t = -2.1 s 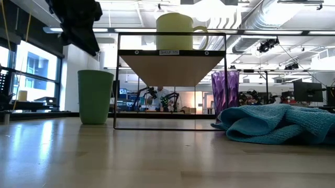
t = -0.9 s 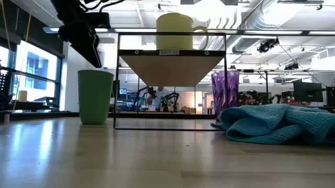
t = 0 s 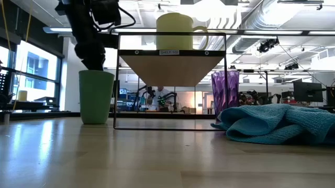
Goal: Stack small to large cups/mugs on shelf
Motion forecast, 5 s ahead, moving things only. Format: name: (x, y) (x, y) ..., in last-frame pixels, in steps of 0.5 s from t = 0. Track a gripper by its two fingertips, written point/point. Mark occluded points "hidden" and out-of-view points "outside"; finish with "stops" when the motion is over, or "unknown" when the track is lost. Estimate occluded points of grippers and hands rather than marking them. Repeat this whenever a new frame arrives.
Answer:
green plastic cup: (96, 97) (99, 97) (117, 76) (135, 56) (152, 35) hidden hidden hidden hidden hidden hidden
robot's left gripper: (104, 83)/(104, 83) (103, 81)/(103, 81) (107, 51)/(107, 51) (120, 19)/(120, 19) (147, 24)/(147, 24) (160, 36)/(160, 36) (166, 30)/(166, 30) (169, 27)/(169, 27) (169, 36)/(169, 36) (165, 40)/(165, 40) (168, 38)/(168, 38)

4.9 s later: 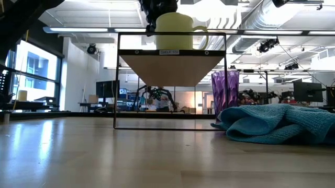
robot's right gripper: outside outside outside outside outside outside outside outside stops

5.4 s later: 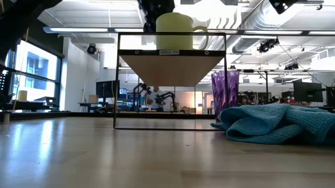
robot's left gripper: (165, 40)/(167, 36) (152, 24)/(154, 17) outside outside outside (113, 10)/outside (115, 14)/(108, 1) (113, 22)/(106, 10) (116, 20)/(109, 8) stops
robot's right gripper: outside/(269, 0) outside/(265, 0) (250, 8)/(251, 11) (259, 17)/(261, 21) (251, 16)/(253, 22) (237, 34)/(238, 38) (228, 52)/(227, 55) (224, 70)/(222, 72) (221, 71)/(220, 73) (220, 71)/(219, 73) (220, 76)/(219, 77)

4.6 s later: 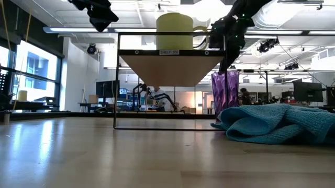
purple translucent cup: (226, 96) (224, 95) (224, 95) (225, 95) (225, 95) (226, 95) (225, 86) (219, 60) (212, 46) (200, 42) (189, 36)
robot's left gripper: (117, 19)/(110, 7) (117, 19)/(110, 7) (115, 21)/(109, 9) (115, 21)/(108, 9) (115, 21)/(108, 9) (115, 21)/(108, 9) (115, 21)/(108, 9) (115, 21)/(108, 9) (121, 15)/(114, 2) stops
robot's right gripper: (221, 73)/(219, 75) (220, 76)/(219, 77) (221, 76)/(220, 77) (220, 76)/(219, 77) (220, 81)/(220, 82) (222, 83)/(222, 83) (222, 73)/(222, 73) (218, 44)/(218, 44) (213, 31)/(213, 31) (204, 31)/(204, 31) (193, 23)/(193, 23)

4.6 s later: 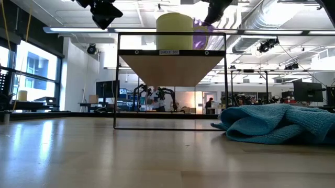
purple translucent cup: (197, 40) (187, 35) (182, 32) hidden hidden hidden hidden hidden hidden hidden hidden
robot's left gripper: (121, 15)/(114, 2) (122, 14)/(116, 1) (120, 16)/(113, 4) (110, 43)/(104, 32) stops
robot's right gripper: (201, 28)/(201, 28) (192, 22)/(192, 22) (186, 28)/(186, 28) (187, 34)/(187, 34) (185, 35)/(185, 35) (185, 36)/(185, 36) (182, 43)/(182, 43) stops

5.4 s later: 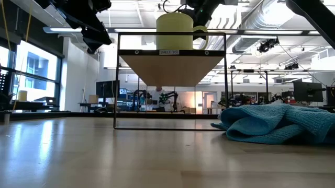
robot's left gripper: (110, 42)/(103, 31) (110, 42)/(103, 31) (110, 43)/(103, 32) (110, 43)/(103, 32) (109, 43)/(103, 32) (107, 40)/(99, 28) (112, 42)/(106, 31) (113, 41)/(108, 30) (116, 38)/(111, 27) stops
robot's right gripper: (183, 44)/(183, 45) (181, 43)/(182, 44) (181, 43)/(182, 44) (180, 42)/(180, 43) (178, 44)/(179, 45) (177, 45)/(178, 45) (181, 42)/(181, 43) (189, 49)/(191, 54) (189, 53)/(190, 59) (188, 51)/(189, 57) (186, 55)/(187, 61)

